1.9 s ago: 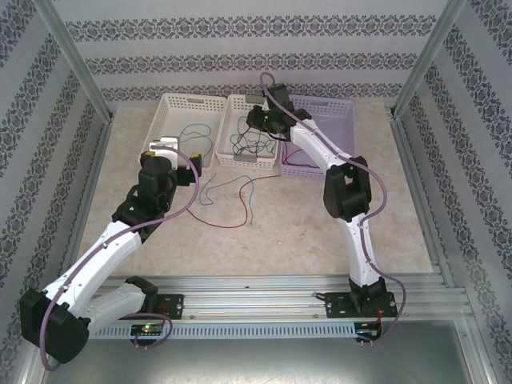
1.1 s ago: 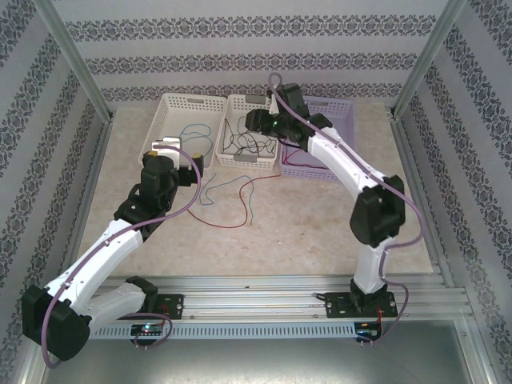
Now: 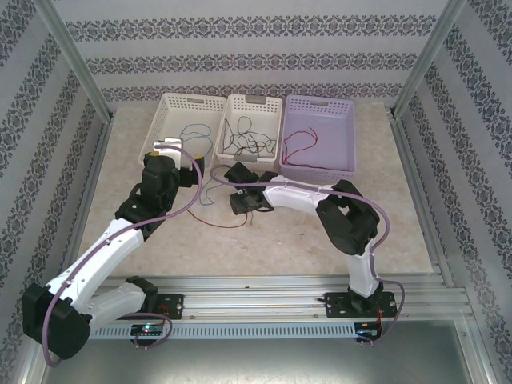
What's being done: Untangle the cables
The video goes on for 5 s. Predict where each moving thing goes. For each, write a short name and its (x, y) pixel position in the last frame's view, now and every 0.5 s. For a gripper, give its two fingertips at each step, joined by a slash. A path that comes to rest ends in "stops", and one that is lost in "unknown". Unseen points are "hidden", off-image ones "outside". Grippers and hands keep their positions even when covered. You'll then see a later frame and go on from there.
red cable: (236, 202) (236, 202) (235, 205) (238, 206) (264, 179) (298, 144) (302, 146) (306, 148) stops
robot's left gripper: (163, 153)/(196, 157) (163, 153)/(196, 157) (163, 154)/(196, 157) (163, 154)/(196, 157) (164, 154)/(196, 157) (169, 155)/(201, 159) (172, 155)/(204, 160) (175, 156)/(206, 162) (178, 157)/(209, 163) (220, 166)/(247, 178) (245, 189)/(270, 202)
robot's right gripper: (238, 206)/(250, 202) (242, 207)/(249, 205) (246, 206)/(246, 206) (245, 200)/(245, 200) (265, 169)/(265, 169) (322, 120)/(322, 120) (328, 122)/(328, 122) (309, 149)/(309, 149) (298, 154)/(306, 156) (310, 130)/(327, 133) (332, 168)/(363, 169)

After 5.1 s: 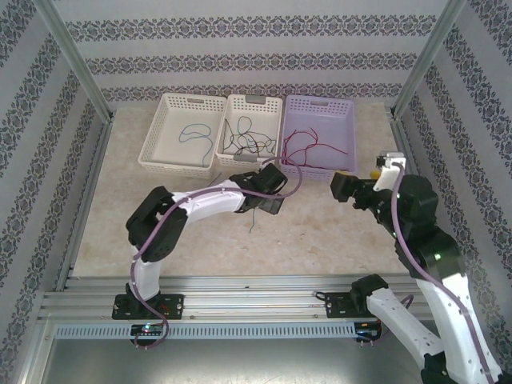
blue cable: (238, 198) (238, 198) (238, 197) (232, 201) (209, 182) (178, 143) (173, 119) (188, 130) (191, 139) stops
robot's left gripper: (248, 189)/(273, 201) (250, 194)/(269, 198) (260, 192)/(265, 193) (255, 195)/(255, 195) (233, 169)/(233, 169) (186, 94)/(186, 94) (163, 56)/(164, 56) (187, 92)/(187, 92) (196, 134)/(208, 132) (174, 131)/(203, 125) (147, 179)/(179, 176)
robot's right gripper: (337, 172)/(369, 173) (346, 194)/(378, 193) (349, 199)/(380, 196) (349, 204)/(379, 201) (340, 208)/(367, 206) (334, 205)/(360, 205) (330, 206)/(356, 206) (326, 212)/(352, 212) (326, 217)/(352, 216) (326, 205)/(355, 204) (333, 185)/(363, 187)

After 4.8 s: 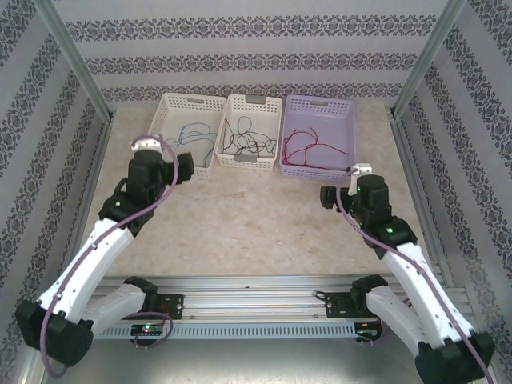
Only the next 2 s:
robot's left gripper: (152, 160)/(184, 155) (140, 193)/(171, 190) (144, 193)/(172, 190) (146, 181)/(174, 179) (147, 179)/(174, 177)
robot's right gripper: (327, 187)/(358, 187) (336, 179)/(364, 182) (337, 173)/(365, 176) stops

